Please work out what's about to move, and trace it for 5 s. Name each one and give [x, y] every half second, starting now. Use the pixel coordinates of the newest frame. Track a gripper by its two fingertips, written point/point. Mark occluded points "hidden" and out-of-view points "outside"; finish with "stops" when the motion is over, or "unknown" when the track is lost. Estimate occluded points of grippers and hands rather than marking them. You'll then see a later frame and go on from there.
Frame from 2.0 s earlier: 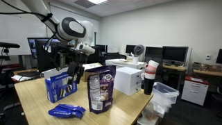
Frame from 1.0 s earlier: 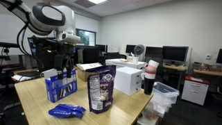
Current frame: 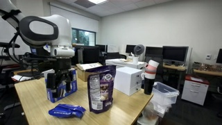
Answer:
blue snack packet: [67, 111] [66, 111] [65, 112] [64, 113] [64, 113] [63, 112] [57, 113] [56, 113] [56, 113] [55, 114] [54, 115]
robot gripper: [55, 98]/[68, 91] [53, 103]/[65, 97] [51, 109]/[62, 103] [50, 115]/[59, 108] [50, 113]/[56, 110] [51, 112]/[53, 111] [49, 101]/[51, 100] [53, 95]/[55, 93] [44, 110]/[55, 103] [39, 119]/[52, 110] [41, 121]/[47, 116]

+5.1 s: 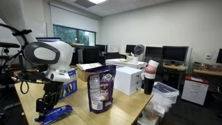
blue snack packet: [54, 115] [59, 108] [63, 97] [64, 81] [65, 65] [63, 59] [59, 60] [56, 64] [56, 69] [58, 71] [61, 73]
robot gripper: [41, 121]/[46, 116] [48, 112]/[52, 108] [53, 101]/[56, 97] [55, 85]/[58, 82] [57, 69]/[60, 67] [56, 62]/[59, 60] [52, 63]/[55, 61] [50, 67]/[53, 65] [50, 72]/[52, 70] [52, 74]/[54, 71] [56, 74]/[58, 72]

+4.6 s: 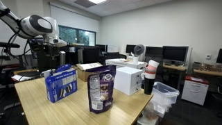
blue snack packet: [59, 71] [62, 73] [63, 74] hidden hidden hidden hidden hidden hidden hidden hidden
robot gripper: [53, 73]/[55, 71] [56, 75]/[59, 72] [58, 75]/[62, 72] [58, 72]/[62, 69] [57, 72]/[62, 69] [58, 72]/[63, 69] [58, 73]/[63, 69] [58, 74]/[62, 70] [56, 74]/[58, 72] [54, 75]/[55, 74] [55, 73]/[57, 72]

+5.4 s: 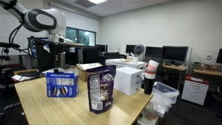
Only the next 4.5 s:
robot gripper: [55, 73]/[57, 72] [55, 75]/[57, 73] [56, 76]/[57, 75] [56, 78]/[58, 77] [60, 77]/[61, 76] [62, 75]/[64, 74] [65, 72]/[66, 71] [67, 69]/[68, 68] stops

